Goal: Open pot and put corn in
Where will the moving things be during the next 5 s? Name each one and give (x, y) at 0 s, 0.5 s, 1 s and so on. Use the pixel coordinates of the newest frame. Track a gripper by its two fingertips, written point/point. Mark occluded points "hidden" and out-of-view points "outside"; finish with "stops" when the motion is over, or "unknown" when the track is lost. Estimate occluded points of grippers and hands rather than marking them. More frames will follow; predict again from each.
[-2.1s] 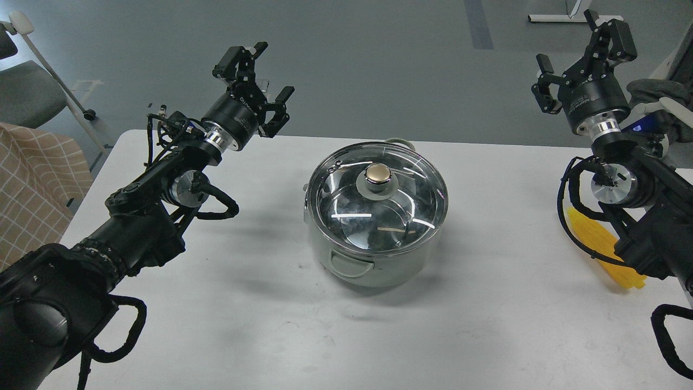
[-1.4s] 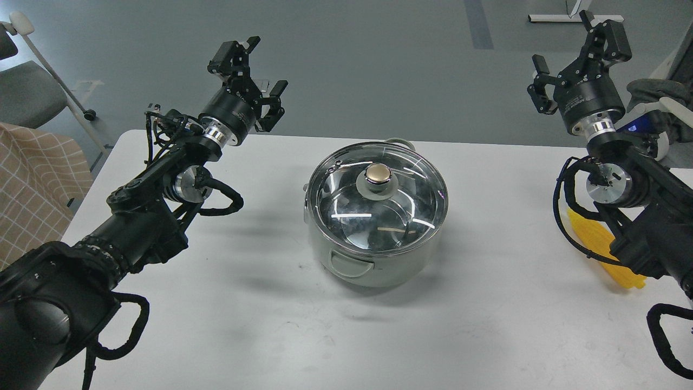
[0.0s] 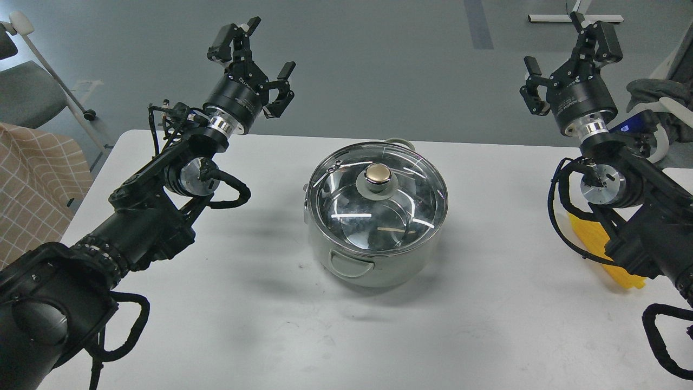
glass pot lid with brass knob: (378, 196) (378, 196) (378, 196) (378, 196) (378, 196) (378, 196) (372, 180) (346, 141) (250, 178) (173, 211) (187, 230)
robot's left gripper: (255, 21)/(289, 61) outside/(291, 5) (393, 7)/(363, 6) (416, 161)/(394, 117) (404, 190)/(382, 152) (398, 187)/(381, 163) (391, 175)/(391, 174) (340, 99)/(338, 96) (201, 139)/(199, 137) (177, 196)/(173, 193) (192, 212)/(183, 206)
robot's right gripper: (574, 19)/(530, 59) (604, 19)/(558, 60) (640, 33)/(592, 75) (671, 61)/(624, 102) (668, 63)/(621, 104) (666, 63)/(619, 104) (666, 63)/(619, 104) (671, 62)/(624, 103) (669, 63)/(622, 104) (664, 67)/(617, 107) (662, 72)/(617, 112)

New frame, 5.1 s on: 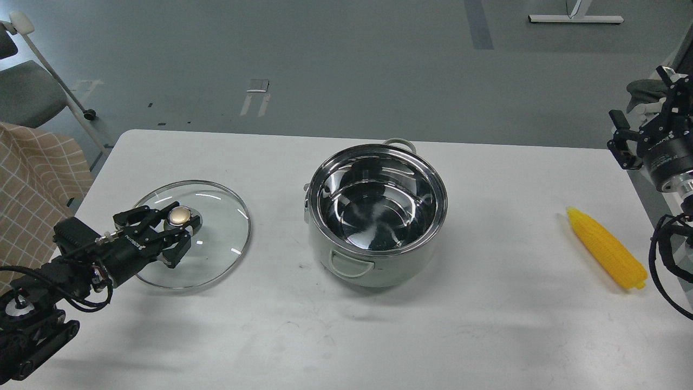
yellow corn cob: (607, 249) (607, 249) (607, 249) (607, 249) (607, 249) (607, 249) (606, 246) (605, 193) (510, 116) (402, 143) (382, 181)
robot's left gripper: (195, 214)/(186, 208) (202, 221)/(182, 209) (201, 210)/(170, 193) (162, 46)/(143, 60) outside/(219, 28) outside/(230, 36) outside/(232, 33) outside/(236, 40) stops
robot's right gripper: (662, 72)/(616, 112) (661, 73)/(616, 113) (665, 74)/(619, 114) (650, 73)/(639, 111) (642, 194)/(687, 187) (607, 246)/(647, 238) (593, 257)/(601, 255) (601, 208)/(604, 207) (493, 84)/(496, 81) (389, 170)/(391, 165) (383, 201)/(390, 186)

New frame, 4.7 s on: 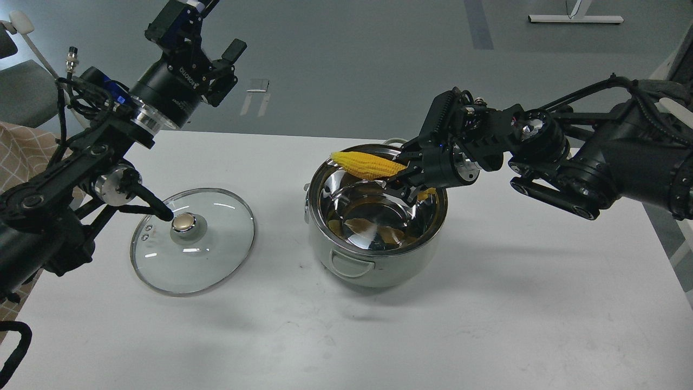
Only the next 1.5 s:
yellow corn cob: (382, 173) (381, 190) (377, 208) (379, 209)
robot's right gripper: (384, 188)/(387, 181) (378, 211)/(390, 186) (373, 212)/(393, 177) (423, 50)/(455, 52)

